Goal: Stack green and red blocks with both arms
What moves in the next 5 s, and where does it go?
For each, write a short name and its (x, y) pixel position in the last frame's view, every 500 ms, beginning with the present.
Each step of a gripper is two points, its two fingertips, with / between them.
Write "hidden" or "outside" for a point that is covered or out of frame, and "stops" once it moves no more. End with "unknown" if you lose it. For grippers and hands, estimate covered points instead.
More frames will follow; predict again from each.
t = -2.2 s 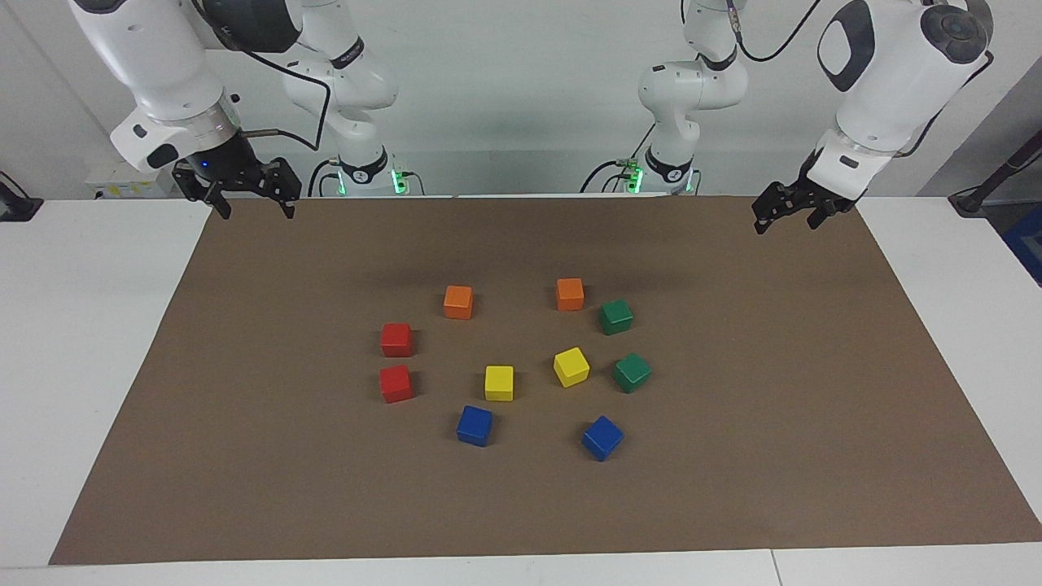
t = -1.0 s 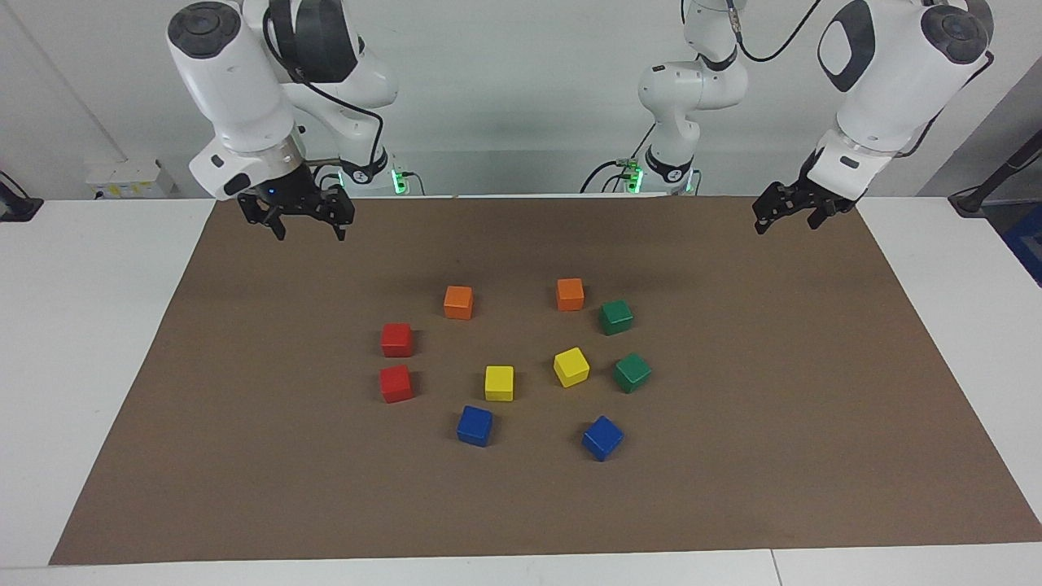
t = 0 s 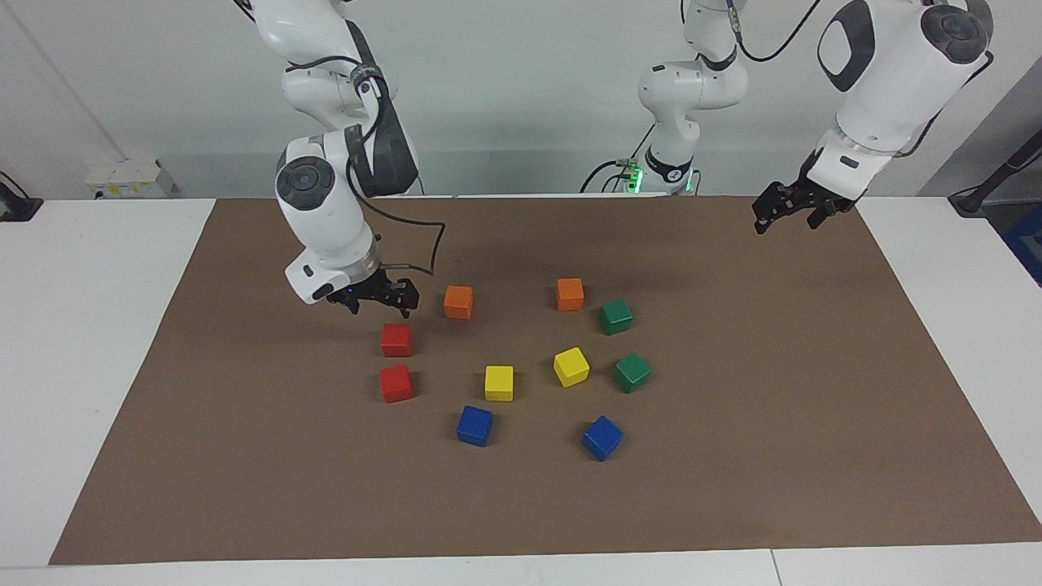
red block: (397, 340) (397, 340) (397, 340) (397, 340) (397, 340) (384, 341) (338, 346) (294, 352) (262, 371) (271, 373) (274, 371)
robot's left gripper: (762, 229)/(811, 223) (763, 229)/(811, 223) (763, 229)/(811, 223) (763, 229)/(811, 223) (762, 229)/(811, 223) (737, 249)/(783, 238) (642, 287)/(682, 273) (612, 306)/(649, 292) (589, 318)/(625, 303) (592, 321)/(628, 305) (600, 323)/(622, 313)
robot's right gripper: (358, 311)/(405, 315) (360, 320)/(407, 323) (365, 325)/(412, 325) (369, 336)/(415, 336) (372, 343)/(417, 343) (380, 343)/(411, 343) (365, 338)/(392, 339) (275, 353)/(305, 352) (249, 372)/(277, 369) (257, 373)/(284, 370) (260, 373)/(287, 369)

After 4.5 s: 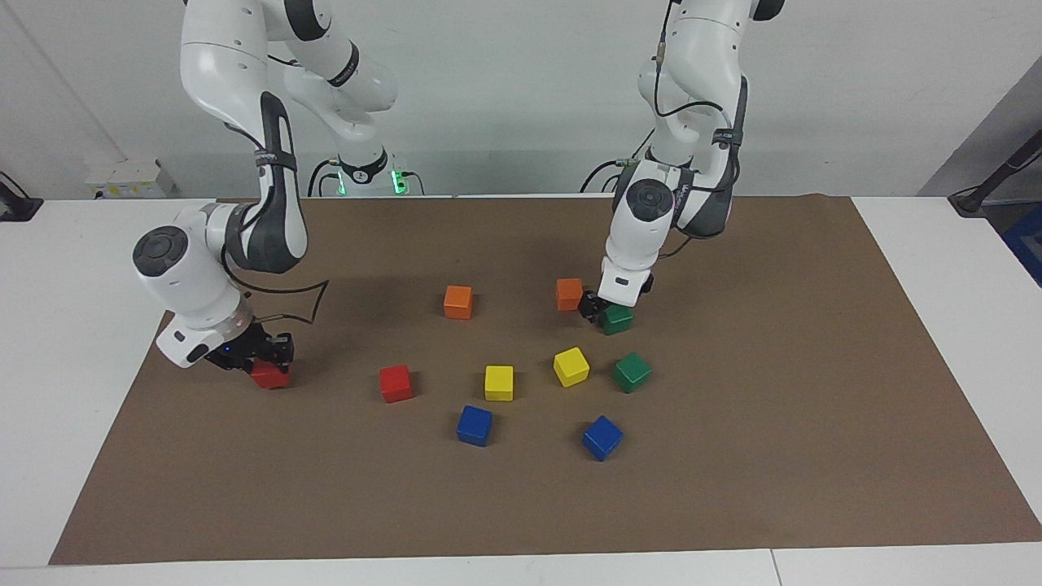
red block: (396, 384) (396, 384) (396, 384) (396, 384) (396, 384) (396, 384) (396, 384) (396, 384) (389, 383) (379, 381) (367, 379)
green block: (615, 317) (625, 317) (676, 317) (764, 320) (776, 332) (769, 338) (764, 339) stops
robot's left gripper: (592, 320)/(628, 305) (598, 323)/(623, 312) (660, 316)/(683, 307) (754, 316)/(779, 315) (762, 331)/(786, 330) (755, 337)/(779, 335) (749, 339)/(772, 335) (748, 343)/(787, 336) (683, 359)/(718, 339) (632, 388)/(664, 362) (619, 387)/(651, 362)
robot's right gripper: (256, 373)/(284, 370) (260, 373)/(287, 369) (261, 372)/(289, 369) (255, 372)/(294, 367) (293, 373)/(343, 361) (356, 366)/(406, 355) (358, 380)/(407, 370) (368, 387)/(416, 378) (370, 389)/(416, 381) (376, 388)/(408, 383) (355, 380)/(384, 377)

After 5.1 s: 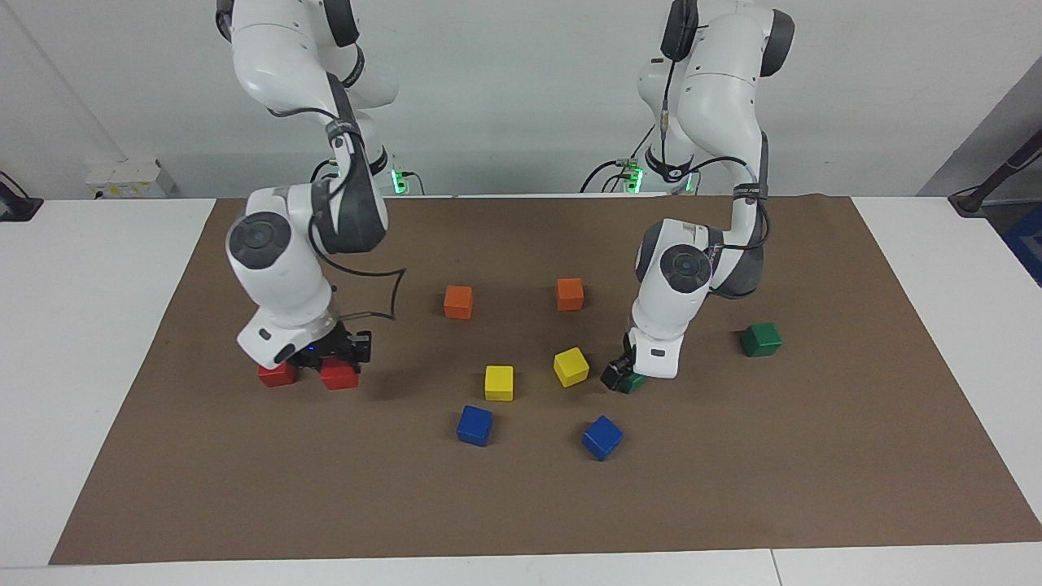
red block: (339, 371) (304, 362) (269, 353) (252, 350) (259, 355) (262, 356) stops
green block: (632, 373) (690, 351) (748, 330) (783, 321) (782, 326) (778, 327) stops
robot's left gripper: (615, 387)/(647, 362) (631, 375)/(649, 360) (724, 327)/(748, 319) (770, 324)/(796, 321) (766, 326)/(791, 324) (762, 327)/(786, 324) (759, 326)/(783, 323) (752, 326)/(789, 321) (764, 318)/(807, 312) (785, 260)/(832, 254) (778, 232)/(826, 227)
robot's right gripper: (326, 372)/(356, 370) (225, 342)/(257, 339) (241, 347)/(271, 343) (242, 351)/(271, 347) (248, 355)/(277, 351) (251, 356)/(280, 352) stops

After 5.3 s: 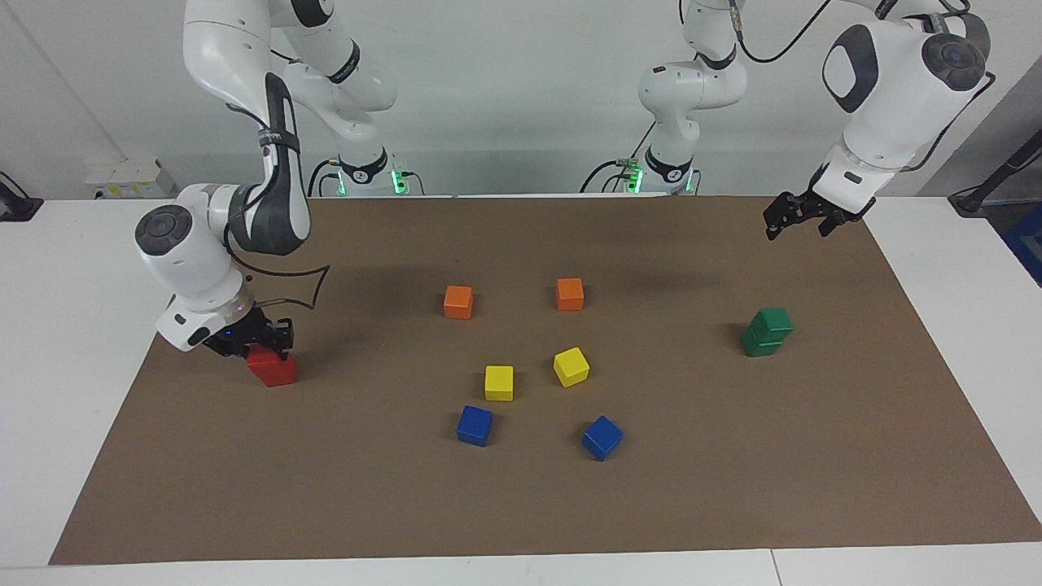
robot's right gripper: (254, 360)/(283, 357) (253, 360)/(283, 357) (244, 358)/(293, 352) (239, 359)/(290, 354) (227, 325)/(283, 318) (229, 265)/(289, 257) (241, 254)/(301, 245) (228, 249)/(289, 242) (223, 244)/(282, 238) stops

